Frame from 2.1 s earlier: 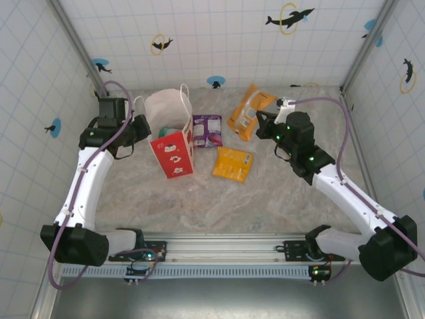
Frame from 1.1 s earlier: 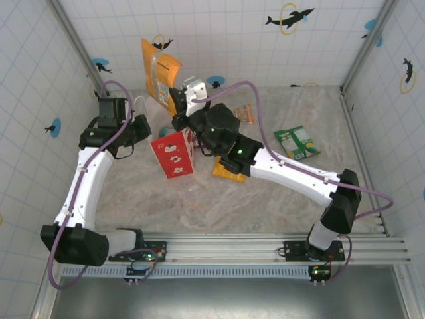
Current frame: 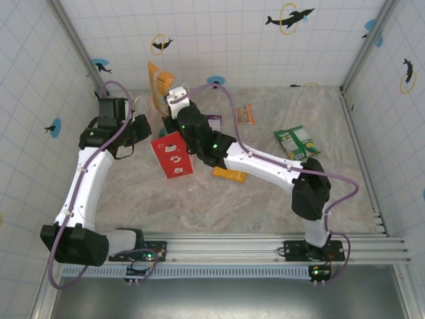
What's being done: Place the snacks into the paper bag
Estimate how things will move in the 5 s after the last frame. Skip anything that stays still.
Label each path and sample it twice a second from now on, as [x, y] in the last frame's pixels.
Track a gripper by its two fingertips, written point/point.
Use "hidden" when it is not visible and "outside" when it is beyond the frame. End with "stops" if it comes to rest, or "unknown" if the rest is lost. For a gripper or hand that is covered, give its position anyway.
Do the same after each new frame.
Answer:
large orange snack bag: [161, 91] [174, 128] stops
green snack bag: [297, 144] [297, 144] [297, 144] [297, 144] [297, 144] [297, 144] [297, 144] [296, 142] [294, 140] [292, 136] [260, 106]
robot's right gripper: [169, 99]/[169, 99] [168, 105]/[178, 101] [212, 119]/[222, 116] [262, 141]/[270, 142] [301, 144]/[307, 150] [304, 155]/[308, 163] [304, 152]/[307, 160] [305, 150]/[305, 152] [310, 144]/[310, 145] [295, 135]/[296, 135] [268, 107]/[269, 108]

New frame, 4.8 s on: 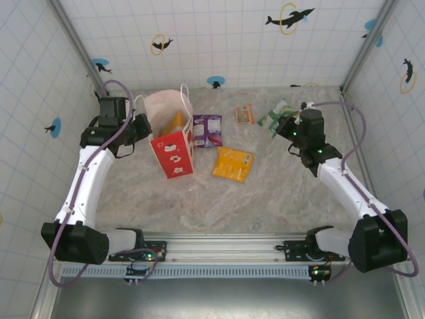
green snack bag: [279, 118] [231, 90] [203, 82] [188, 88] [174, 94] [172, 105] [173, 118] [174, 124] stops
robot's right gripper: [280, 119]/[281, 119] [237, 95]/[238, 95] [195, 84]/[196, 84] [179, 95]/[180, 95] [174, 103]/[175, 103] [167, 102]/[176, 99] [192, 110]/[200, 107] [239, 146]/[247, 147] [253, 154]/[261, 157] [248, 165]/[257, 168] [243, 162]/[251, 165]

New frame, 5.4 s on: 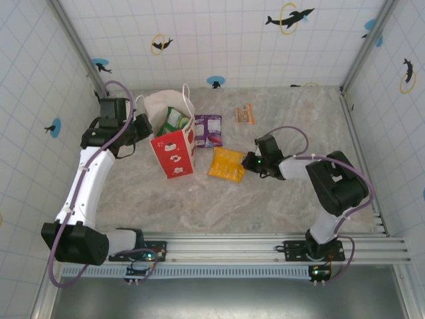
yellow snack pouch: [228, 164] [233, 144] [238, 124] [207, 101] [176, 79] [162, 81] [160, 100] [158, 118] [156, 127] [155, 130] [154, 130]
robot's left gripper: [151, 126]/[151, 126] [151, 126]/[151, 126] [151, 126]/[151, 126] [151, 126]/[151, 126] [151, 126]/[151, 126] [151, 126]/[151, 126] [151, 126]/[151, 126] [151, 126]/[151, 126] [148, 128]/[151, 126] [141, 129]/[151, 124] [140, 132]/[151, 126]
robot's right gripper: [243, 162]/[244, 163] [246, 146]/[246, 146] [244, 119]/[244, 119] [224, 87]/[224, 87] [173, 70]/[173, 70] [162, 92]/[162, 92] [160, 105]/[160, 105] [154, 107]/[161, 104] [164, 113]/[173, 110] [208, 132]/[217, 130] [226, 140]/[235, 141]

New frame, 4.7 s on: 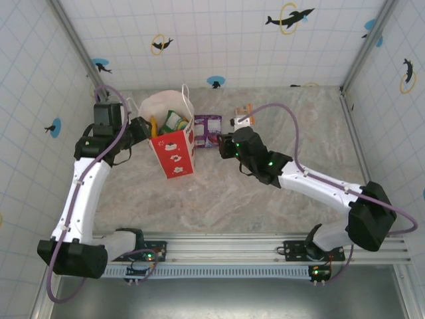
purple snack pouch: [207, 131] [207, 131] [207, 131] [207, 131] [207, 131] [217, 124] [229, 108] [207, 99] [177, 91] [163, 102] [159, 110]
robot's right gripper: [218, 136]/[228, 135] [227, 141]/[236, 143] [220, 131]/[228, 132] [214, 128]/[222, 130] [217, 129]/[218, 129] [224, 119]/[224, 119] [233, 103]/[234, 103] [214, 92]/[215, 92] [183, 87]/[183, 87] [166, 101]/[166, 101] [160, 104]/[160, 104]

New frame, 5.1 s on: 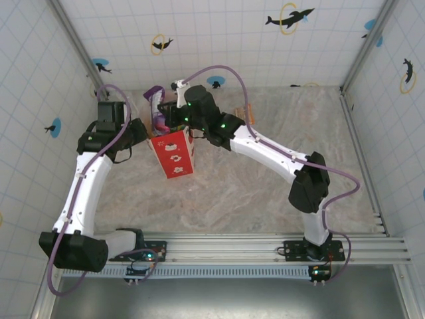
yellow snack pouch: [154, 132] hidden hidden [167, 131] stops
purple snack pouch: [158, 111] [159, 116] [157, 124] [156, 130] stops
small clear and orange snack packet: [244, 114] [244, 114] [244, 114] [244, 114] hidden [244, 114] [244, 114] [244, 114] [244, 114] [246, 110] [244, 97]
robot's left gripper: [141, 132]/[145, 130] [141, 131]/[145, 129] [141, 131]/[145, 129] [141, 132]/[148, 128] [142, 127]/[151, 123] stops
robot's right gripper: [160, 106]/[160, 106] [159, 109]/[162, 110] [168, 101]/[177, 100] [192, 106]/[202, 104] [233, 114]/[243, 114] [246, 118]/[254, 119] [247, 106]/[255, 107] [246, 108]/[254, 110] [245, 109]/[251, 110] [246, 109]/[247, 109] [249, 82]/[250, 82]

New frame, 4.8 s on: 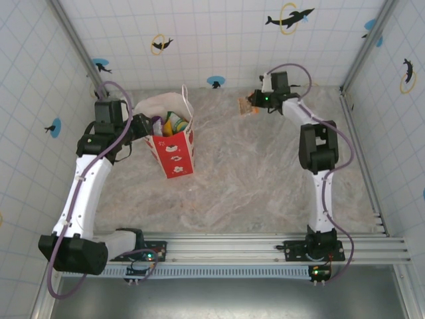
green snack bag: [177, 126] [177, 126] [177, 126] [177, 126] [177, 126] [177, 126] [177, 126] [177, 126] [177, 126] [177, 126] [198, 127]
yellow snack pouch: [167, 131] [167, 131] [167, 131] [167, 131] [167, 131] [167, 131] [167, 131] [167, 131] [167, 131] [167, 131] [189, 133]
purple snack pouch: [156, 130] [156, 130] [156, 130] [156, 130] [156, 130] [156, 130] [156, 130] [156, 130] [156, 130] [156, 130] [178, 131]
small clear and orange snack packet: [248, 104] [236, 87] [213, 95] [189, 103] [165, 112] [170, 117] [175, 123] [176, 124] [176, 124] [175, 124] [197, 126]
red and white paper bag: [168, 134] [168, 134] [168, 134] [168, 134] [168, 134] [168, 134] [167, 134] [167, 134] [167, 134] [167, 134] [189, 137]
robot's left gripper: [141, 124]/[151, 121] [141, 126]/[150, 122] [140, 126]/[149, 123] [139, 126]/[149, 122] [139, 125]/[148, 122] [134, 114]/[145, 110] [117, 111]/[131, 103] [124, 112]/[131, 105] [128, 106]/[128, 106] [129, 106]/[129, 106] [141, 104]/[141, 104]
robot's right gripper: [248, 98]/[249, 99] [239, 78]/[240, 78] [209, 75]/[210, 75] [174, 85]/[175, 84] [167, 103]/[169, 102] [162, 99]/[172, 95] [182, 95]/[192, 91] [187, 104]/[196, 102] [188, 94]/[198, 94] [179, 92]/[179, 92] [192, 91]/[192, 91]

